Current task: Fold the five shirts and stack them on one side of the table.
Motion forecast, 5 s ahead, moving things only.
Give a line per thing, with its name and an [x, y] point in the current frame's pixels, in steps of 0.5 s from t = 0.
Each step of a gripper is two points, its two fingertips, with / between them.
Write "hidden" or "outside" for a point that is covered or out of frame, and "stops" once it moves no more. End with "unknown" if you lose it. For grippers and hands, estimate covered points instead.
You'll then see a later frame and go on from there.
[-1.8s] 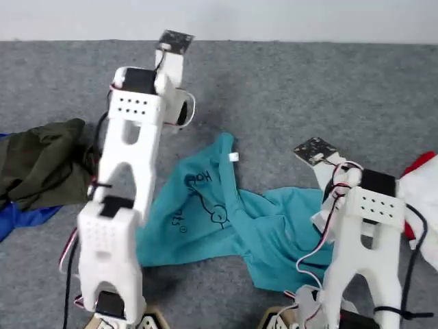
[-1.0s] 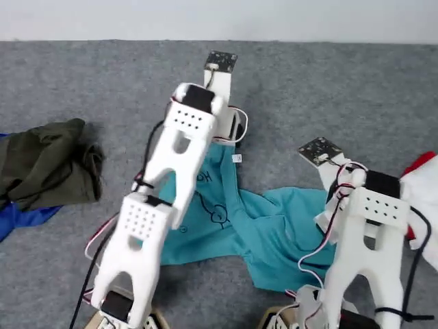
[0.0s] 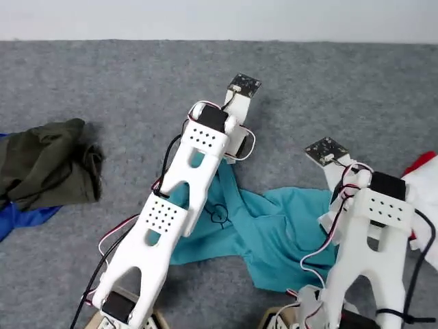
teal T-shirt: [241, 222] [240, 221] [241, 228] stops
left gripper: [219, 152]/[224, 154] [192, 139]/[196, 141] [159, 195]/[164, 197] [136, 234]/[147, 234] [102, 218]/[138, 216] [134, 186]/[170, 195] [141, 199]/[173, 209] [146, 195]/[169, 202] [149, 193]/[167, 201] [142, 190]/[148, 193] [142, 190]/[148, 193]
right gripper: [339, 236]/[350, 225] [339, 233]/[350, 221] [334, 231]/[345, 219] [333, 231]/[344, 219] [333, 231]/[344, 219] [333, 231]/[344, 219] [335, 229]/[346, 217] [335, 229]/[346, 217] [335, 229]/[346, 217] [322, 214]/[338, 200] [312, 204]/[331, 191]

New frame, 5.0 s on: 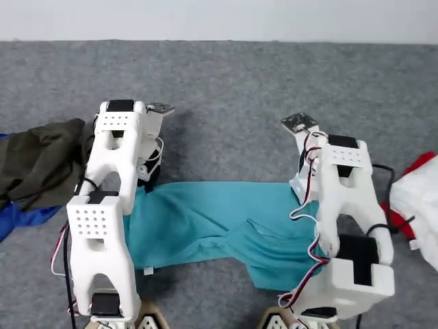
teal T-shirt: [241, 230] [242, 228] [242, 227] [242, 226] [242, 225] [242, 225] [242, 226] [243, 228] [245, 230] [244, 229] [248, 217]
left gripper: [142, 190]/[148, 193] [122, 187]/[137, 184] [101, 184]/[127, 175] [116, 184]/[146, 180] [140, 185]/[172, 189] [142, 181]/[171, 185] [140, 184]/[160, 188] [133, 198]/[162, 206] [141, 209]/[163, 219] [149, 207]/[155, 210] [144, 176]/[150, 178]
right gripper: [312, 204]/[331, 191] [321, 203]/[334, 193] [329, 202]/[337, 195] [331, 200]/[337, 194] [330, 198]/[335, 193] [330, 198]/[335, 193] [330, 198]/[335, 193] [330, 198]/[335, 193] [328, 199]/[334, 194] [324, 199]/[330, 195] [333, 193]/[339, 188]

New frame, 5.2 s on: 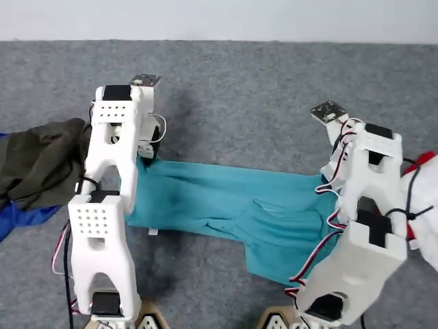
left gripper: [142, 164]/[148, 166] [94, 182]/[117, 173] [99, 163]/[123, 151] [98, 178]/[123, 159] [96, 193]/[123, 168] [96, 194]/[123, 169] [96, 196]/[124, 176] [96, 197]/[125, 180] [116, 179]/[145, 178] [136, 169]/[160, 173] [143, 167]/[155, 170]
right gripper: [337, 190]/[342, 185] [342, 195]/[356, 184] [338, 177]/[360, 164] [333, 207]/[352, 191] [328, 236]/[345, 218] [328, 243]/[341, 224] [326, 257]/[337, 238] [325, 261]/[337, 241] [328, 231]/[341, 210] [325, 210]/[340, 190] [324, 201]/[332, 191]

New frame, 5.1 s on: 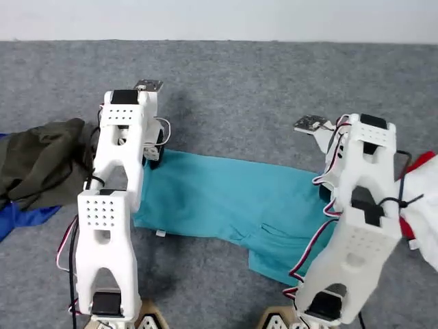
teal T-shirt: [249, 210] [250, 201] [252, 186] [252, 186] [252, 186] [252, 186] [253, 187] stops
left gripper: [144, 167]/[153, 169] [146, 145]/[153, 146] [150, 139]/[156, 141] [122, 142]/[156, 139] [105, 150]/[143, 149] [105, 157]/[142, 156] [104, 159]/[142, 158] [109, 166]/[146, 166] [122, 184]/[157, 186] [140, 202]/[174, 207] [149, 206]/[163, 211]
right gripper: [324, 199]/[331, 193] [325, 183]/[331, 178] [331, 169]/[336, 163] [335, 178]/[352, 160] [330, 214]/[345, 190] [322, 233]/[337, 210] [330, 215]/[342, 200] [338, 205]/[352, 187] [333, 239]/[348, 217] [335, 241]/[350, 219] [325, 223]/[339, 202]

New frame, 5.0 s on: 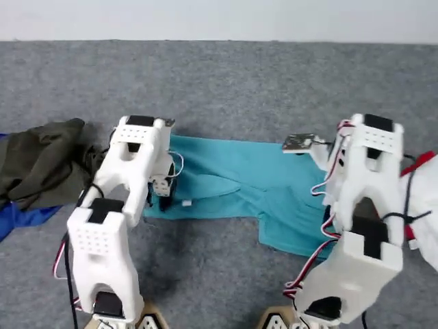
teal T-shirt: [256, 188] [248, 186] [248, 186] [250, 187] [250, 188] [250, 189] [250, 188] [249, 185] [249, 183] [250, 180] [250, 178]
left gripper: [149, 206]/[163, 211] [140, 199]/[145, 202] [140, 199]/[145, 202] [140, 199]/[145, 202] [140, 199]/[145, 202] [140, 199]/[145, 202] [140, 199]/[145, 202] [140, 199]/[145, 202] [139, 195]/[149, 198] [136, 183]/[158, 188] [131, 167]/[164, 173]
right gripper: [325, 223]/[339, 202] [313, 235]/[327, 217] [317, 228]/[327, 215] [333, 184]/[345, 170] [328, 223]/[341, 205] [323, 231]/[335, 214] [327, 197]/[339, 183] [327, 178]/[337, 167] [328, 167]/[338, 156] [331, 167]/[345, 152] [333, 177]/[349, 158]

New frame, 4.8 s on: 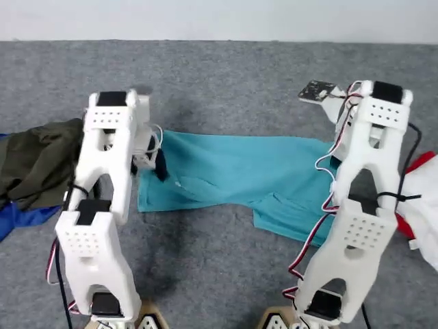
left gripper: [134, 175]/[163, 182] [130, 178]/[163, 184] [129, 185]/[163, 191] [129, 184]/[163, 191] [129, 184]/[163, 191] [130, 192]/[163, 198] [130, 197]/[163, 204] [112, 194]/[145, 185] [98, 197]/[128, 175] [96, 201]/[125, 176] [96, 201]/[125, 176]
right gripper: [333, 167]/[349, 149] [319, 224]/[337, 201] [309, 250]/[328, 228] [314, 232]/[328, 217] [323, 208]/[332, 199] [333, 190]/[343, 180] [338, 199]/[353, 183] [322, 239]/[340, 217] [309, 256]/[327, 234] [311, 248]/[327, 229] [317, 239]/[330, 223]

